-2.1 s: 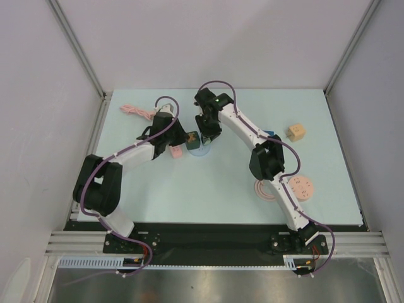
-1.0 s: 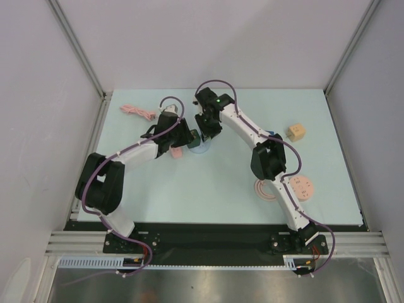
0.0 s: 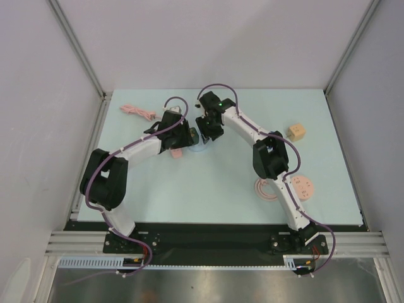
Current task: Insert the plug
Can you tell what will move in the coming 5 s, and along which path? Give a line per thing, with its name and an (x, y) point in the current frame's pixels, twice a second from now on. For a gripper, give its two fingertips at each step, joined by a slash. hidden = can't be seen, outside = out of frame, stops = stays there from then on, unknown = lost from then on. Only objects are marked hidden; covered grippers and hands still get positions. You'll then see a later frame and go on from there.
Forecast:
robot's left gripper: (183, 144)/(193, 142) (183, 145)/(192, 143) (183, 145)/(192, 143) (179, 136)/(190, 133) (171, 125)/(179, 121) (174, 134)/(182, 129) (174, 134)/(182, 130) (173, 137)/(182, 133) stops

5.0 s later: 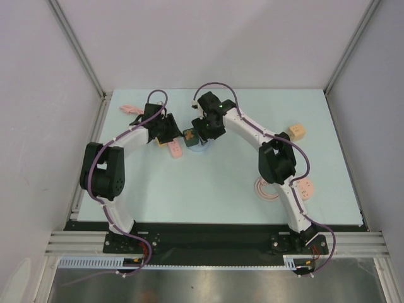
robot's left gripper: (173, 140)/(182, 136) (173, 140)/(182, 136) (173, 140)/(183, 136) (174, 140)/(183, 136) (174, 140)/(183, 136) (173, 140)/(182, 136) (173, 140)/(182, 136) (166, 138)/(178, 133) (152, 138)/(165, 134) (177, 149)/(190, 150) (185, 157)/(197, 161)
robot's right gripper: (203, 144)/(214, 138) (205, 132)/(213, 129) (201, 132)/(208, 130) (201, 132)/(205, 131) (200, 133)/(204, 131) (200, 133)/(204, 132) (199, 134)/(203, 133) (202, 137)/(214, 134) (210, 137)/(227, 134) (245, 136)/(262, 136) (258, 138)/(276, 140)

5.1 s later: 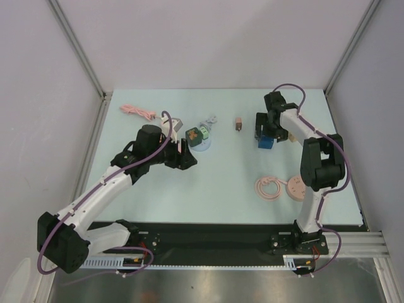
blue cube adapter: (266, 140) (259, 147) (242, 164) (225, 170) (218, 162) (213, 155) (211, 155) (212, 158) (215, 167) (215, 170) (220, 165)
robot's left gripper: (185, 158)/(196, 161) (184, 156)/(197, 160) (184, 154)/(197, 161) (182, 163)/(196, 165) (196, 160)/(208, 159) (202, 158)/(213, 159) (203, 156)/(212, 158) (206, 159)/(213, 162) (210, 166)/(212, 173) (211, 163)/(212, 171) (211, 159)/(212, 166)
robot's right gripper: (260, 139)/(278, 141) (256, 143)/(268, 143) (236, 164)/(247, 164) (223, 176)/(235, 173) (215, 160)/(226, 154) (208, 162)/(220, 156) (206, 163)/(217, 156) (205, 169)/(217, 158) (209, 179)/(211, 169) (210, 178)/(210, 170) (212, 173)/(211, 165)

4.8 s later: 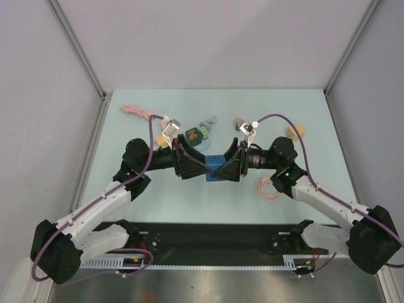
blue cube adapter: (216, 168) (228, 158) (288, 137) (303, 123) (303, 122) (288, 137) (272, 153) (266, 163) (261, 171) stops
round pink power socket: (300, 188) (300, 188) (300, 188) (300, 188) (300, 189) (270, 178) (254, 172) stops
coiled pink cord: (268, 188) (268, 188) (268, 188) (269, 188) (268, 187) (239, 179) (224, 177) stops
robot's left gripper: (211, 160)/(212, 168) (206, 148)/(214, 153) (224, 178)/(234, 182) (255, 183)/(265, 188) (256, 180)/(258, 181) (229, 174)/(231, 175) (200, 176)/(212, 177) (186, 149)/(204, 150) (168, 156)/(188, 159) (165, 154)/(185, 158) (164, 154)/(184, 158)
robot's right gripper: (211, 174)/(210, 166) (223, 160)/(227, 157) (292, 137)/(304, 145) (301, 121)/(313, 129) (299, 121)/(311, 128) (290, 136)/(305, 142) (257, 166)/(270, 163) (255, 175)/(267, 170) (255, 176)/(267, 171) (254, 176)/(266, 170) (255, 173)/(267, 167)

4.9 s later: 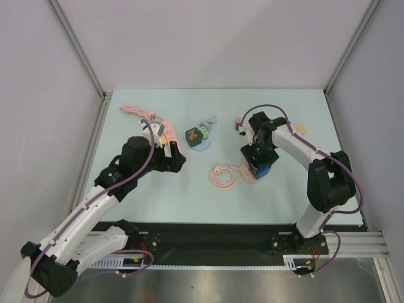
small yellow plug: (161, 141) (161, 141) (161, 141) (161, 141) (161, 141) (161, 141) (161, 141) (161, 141) (162, 142) (162, 142) (173, 132)
robot's left gripper: (164, 154)/(184, 158) (164, 154)/(184, 158) (164, 154)/(184, 158) (164, 155)/(184, 159) (164, 155)/(184, 159) (164, 155)/(184, 159) (152, 146)/(170, 143) (148, 135)/(161, 135) (156, 132)/(166, 140) (157, 139)/(163, 146) (150, 138)/(156, 143)
robot's right gripper: (255, 173)/(266, 167) (256, 173)/(268, 166) (255, 174)/(267, 167) (255, 177)/(267, 171) (254, 179)/(265, 172) (253, 178)/(265, 171) (246, 155)/(267, 146) (230, 143)/(250, 134) (228, 142)/(248, 132) (230, 140)/(249, 130) (233, 134)/(252, 130)

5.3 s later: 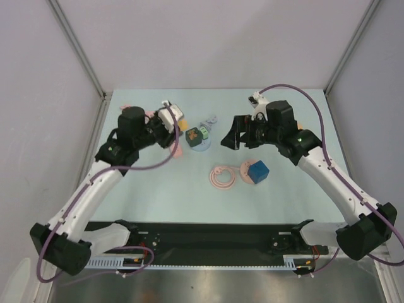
blue cube adapter: (258, 172) (258, 172) (258, 172) (258, 172) (258, 172) (262, 168) (268, 162) (268, 161) (270, 163) stops
round pink power socket: (252, 172) (252, 172) (252, 172) (252, 172) (252, 172) (255, 169) (260, 163) (260, 163) (262, 165) stops
coiled pink cord: (222, 177) (222, 177) (222, 177) (222, 177) (222, 177) (228, 179) (237, 181) stops
small yellow plug: (182, 125) (206, 155) (207, 155) (240, 159) (251, 174) (256, 175) (261, 167) (250, 154) (254, 158) (258, 161) (258, 160)
robot's left gripper: (175, 124)/(181, 132) (207, 154)/(210, 164) (208, 152)/(212, 162) (214, 159)/(221, 167) (209, 163)/(210, 163) (218, 175)/(218, 175) (226, 182)/(228, 183) (195, 160)/(207, 166) (178, 162)/(195, 171) (178, 163)/(195, 173) (180, 164)/(196, 175)
robot's right gripper: (222, 142)/(239, 139) (208, 153)/(216, 151) (207, 156)/(212, 154) (245, 155)/(251, 155) (246, 176)/(252, 176) (260, 173)/(266, 173) (257, 163)/(263, 163) (247, 151)/(253, 152) (254, 156)/(260, 158) (258, 157)/(264, 159) (256, 158)/(262, 161)

